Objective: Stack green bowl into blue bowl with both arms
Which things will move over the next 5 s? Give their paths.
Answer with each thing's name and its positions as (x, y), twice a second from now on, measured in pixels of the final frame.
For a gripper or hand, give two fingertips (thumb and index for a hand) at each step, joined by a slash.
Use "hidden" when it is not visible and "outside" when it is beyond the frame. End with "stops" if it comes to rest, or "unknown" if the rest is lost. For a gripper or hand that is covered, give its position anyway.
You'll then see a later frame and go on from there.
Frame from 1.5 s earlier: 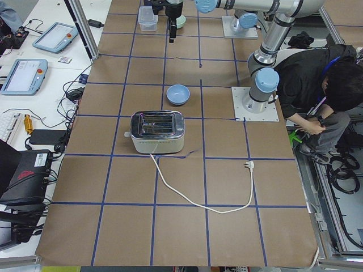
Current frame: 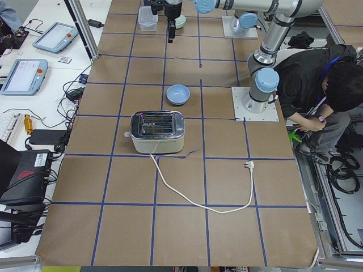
blue bowl: (178, 95) (178, 95) (178, 95) (178, 95) (177, 87) (175, 77) (173, 68) (174, 55) (176, 54) stops
green bowl: (176, 21) (176, 21) (176, 21) (176, 21) (176, 21) (176, 21) (176, 21) (176, 21) (175, 18) (173, 14) (172, 17)
hand on the left: (324, 125)/(321, 130) (320, 136)/(315, 140) (317, 138)/(313, 141) (314, 140)/(310, 143) (315, 138)/(312, 141) (318, 135)/(315, 139) (320, 132)/(317, 136) (318, 129)/(315, 135) (319, 131)/(316, 137) stops
hand on the right: (305, 125)/(299, 129) (306, 125)/(303, 131) (305, 127)/(303, 133) (305, 129)/(302, 135) (310, 131)/(309, 136) (317, 132)/(318, 138) (323, 134)/(327, 139) (319, 131)/(319, 137) (319, 132)/(319, 138) stops
robot's left gripper: (171, 45)/(170, 33) (174, 69)/(174, 57) (179, 97)/(178, 85) (181, 108)/(180, 96) (181, 108)/(180, 102) (178, 100)/(177, 99) (174, 81)/(174, 80) (175, 64)/(175, 64) (179, 62)/(179, 61) (178, 60)/(178, 59) (169, 52)/(168, 42)
robot's right gripper: outside outside outside outside (175, 11)/(177, 5) (175, 17)/(176, 11) (175, 21)/(177, 16) (176, 23)/(178, 19) (177, 21)/(177, 20) (174, 15)/(175, 14) (172, 11)/(172, 11)

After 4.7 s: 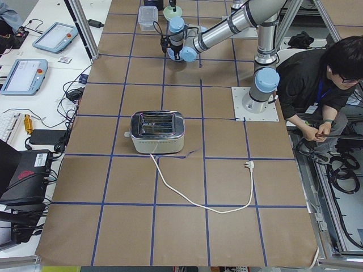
green bowl: (172, 13) (171, 19) (170, 25) (172, 33) (175, 42) (177, 46) stops
hand on the left: (319, 134)/(318, 140) (318, 134)/(316, 139) (317, 134)/(315, 139) (316, 134)/(314, 139) (316, 135)/(314, 139) (317, 135)/(315, 140) (317, 136)/(315, 141) (318, 137)/(316, 142) (316, 138)/(314, 143) (315, 140)/(312, 144) (314, 140)/(310, 144)
robot's left gripper: (174, 59)/(173, 53) (168, 48)/(168, 36) (171, 42)/(173, 31) (166, 41)/(167, 30) stops
robot's right gripper: (174, 12)/(174, 12) (171, 13)/(171, 13) (170, 23)/(170, 23) (174, 36)/(175, 35) (178, 45)/(178, 44) (177, 46)/(178, 44) (170, 40)/(172, 36) (162, 25)/(165, 19) (166, 7)/outside outside outside

